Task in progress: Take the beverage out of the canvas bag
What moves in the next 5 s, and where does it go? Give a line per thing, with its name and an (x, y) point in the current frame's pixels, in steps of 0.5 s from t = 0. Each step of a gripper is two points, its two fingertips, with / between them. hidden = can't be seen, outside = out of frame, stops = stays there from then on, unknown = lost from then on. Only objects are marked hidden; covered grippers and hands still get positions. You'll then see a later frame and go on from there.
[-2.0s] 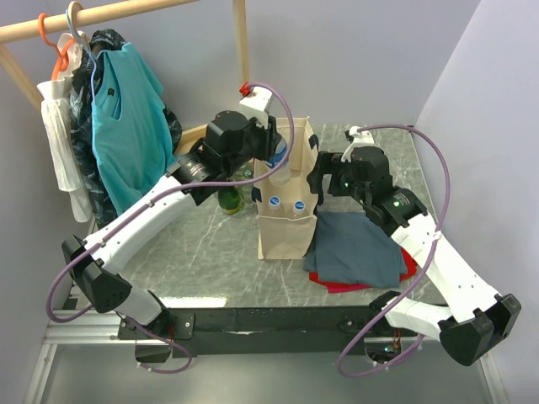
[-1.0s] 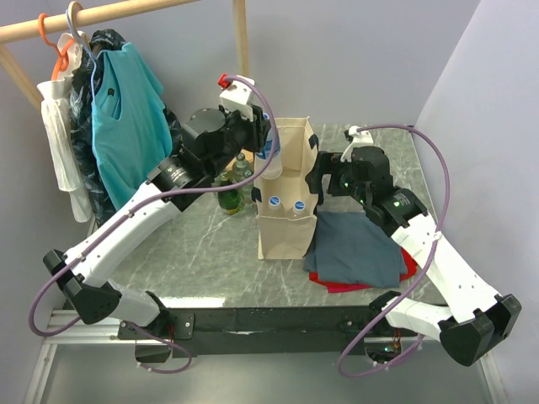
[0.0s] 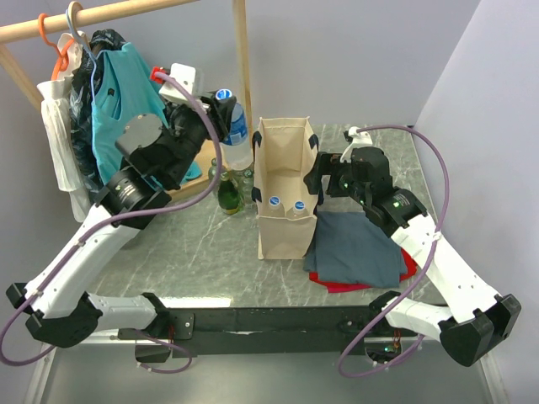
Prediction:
blue-label water bottle: (234, 132) (232, 148) (235, 167) (238, 181) (239, 192) (241, 198) (242, 203) (243, 207) stops
robot's left gripper: (222, 92)/(234, 96) (222, 110)/(234, 113) (227, 131)/(238, 134) (232, 150)/(242, 153) (231, 165)/(241, 167) (231, 175)/(241, 178) (234, 175)/(243, 177) (236, 181)/(246, 184) (231, 185)/(240, 187) (235, 183)/(244, 185) (240, 180)/(249, 182)

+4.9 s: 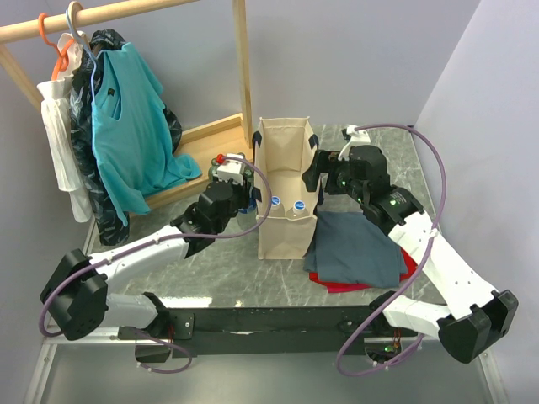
robot's left gripper: (240, 180)/(249, 182) (241, 180)/(250, 182) (242, 181)/(252, 183) (244, 180)/(253, 182) (244, 170)/(258, 173) (239, 166)/(257, 169) (234, 161)/(264, 166) (253, 145)/(282, 158) (270, 148)/(296, 164) (282, 151)/(306, 168) (285, 165)/(306, 181)
robot's right gripper: (304, 175)/(333, 175) (303, 175)/(332, 175) (303, 176)/(332, 175) (303, 176)/(332, 175) (303, 176)/(332, 175) (303, 176)/(332, 175) (303, 175)/(332, 175) (305, 179)/(334, 178) (307, 200)/(336, 198) (306, 214)/(333, 212) (304, 221)/(332, 220)

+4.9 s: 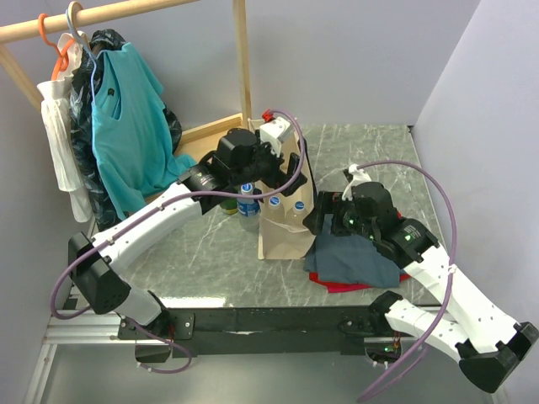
clear unlabeled bottle with blue cap: (296, 221) (296, 221) hidden hidden hidden hidden (293, 214) (291, 205) (290, 200) stops
robot's left gripper: (284, 163)/(306, 180) (289, 179)/(306, 195) (292, 197)/(307, 213) (296, 202)/(309, 217) (300, 205)/(305, 211) (300, 203)/(305, 209) (297, 197)/(303, 203) (296, 184)/(303, 190) (295, 178)/(301, 183) (295, 178)/(301, 184) (293, 173)/(308, 184)
robot's right gripper: (304, 221)/(332, 220) (308, 219)/(336, 220) (315, 217)/(343, 219) (314, 214)/(343, 216) (314, 213)/(344, 214) stops

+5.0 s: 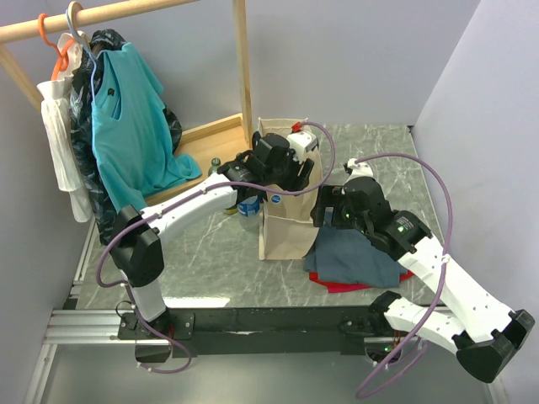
clear unlabeled bottle with blue cap: (290, 199) (290, 199) (290, 199) (290, 199) (290, 199) (289, 195) (287, 189) (286, 182) (285, 175) (280, 165) (275, 158)
robot's left gripper: (293, 173)/(308, 184) (293, 175)/(307, 187) (292, 182)/(302, 189) (293, 182)/(299, 187) (290, 182)/(297, 187) (289, 181)/(296, 185) (291, 170)/(298, 175) (293, 161)/(300, 165) (286, 147)/(294, 152) (270, 146)/(278, 151) (265, 135)/(274, 139)
robot's right gripper: (313, 212)/(343, 212) (313, 212)/(343, 211) (313, 212)/(343, 211) (313, 212)/(343, 211) (313, 212)/(343, 211) (312, 211)/(342, 209) (312, 210)/(342, 208) (312, 209)/(342, 208) (310, 208)/(341, 206) (308, 201)/(339, 199) (307, 199)/(337, 197)

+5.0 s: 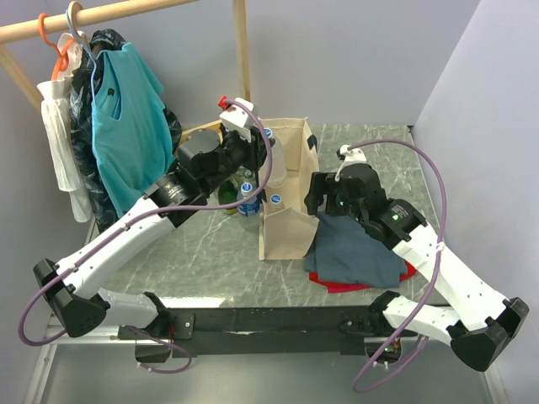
clear unlabeled bottle with blue cap: (275, 158) (266, 154) (250, 153) (234, 159) (223, 174) (219, 187) (219, 193) (220, 200) (223, 205) (225, 209) (226, 210)
robot's left gripper: (265, 134)/(273, 139) (258, 130)/(267, 135) (238, 122)/(248, 127) (224, 128)/(234, 132) (213, 146)/(223, 150) (210, 159)/(220, 161) (213, 169)/(222, 172) (217, 176)/(226, 178) (217, 182)/(226, 184) (216, 188)/(225, 189) (216, 188)/(225, 188)
robot's right gripper: (306, 199)/(337, 197) (305, 194)/(335, 191) (300, 191)/(331, 188) (297, 189)/(328, 185) (297, 189)/(328, 185) (300, 186)/(331, 183) stops

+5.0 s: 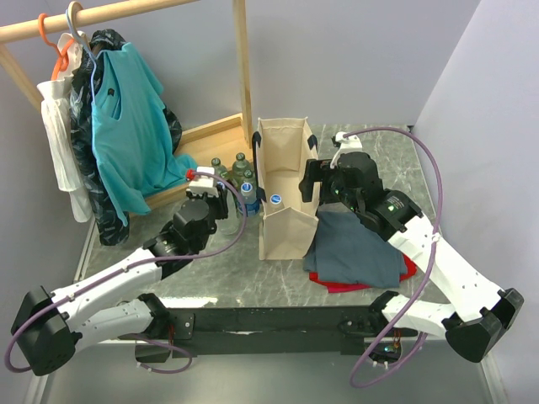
robot's left gripper: (216, 188)/(225, 189) (216, 188)/(224, 188) (218, 191)/(227, 192) (220, 190)/(228, 191) (218, 190)/(230, 191) (210, 180)/(236, 181) (211, 162)/(243, 166) (256, 139)/(285, 156) (269, 165)/(292, 186) (272, 174)/(293, 194) (272, 183)/(291, 203)
robot's right gripper: (301, 185)/(332, 181) (301, 185)/(332, 182) (301, 186)/(331, 183) (300, 186)/(331, 183) (300, 186)/(331, 183) (300, 186)/(331, 183) (299, 185)/(330, 182) (299, 189)/(329, 185) (304, 202)/(333, 195) (302, 215)/(330, 206) (299, 226)/(326, 215)

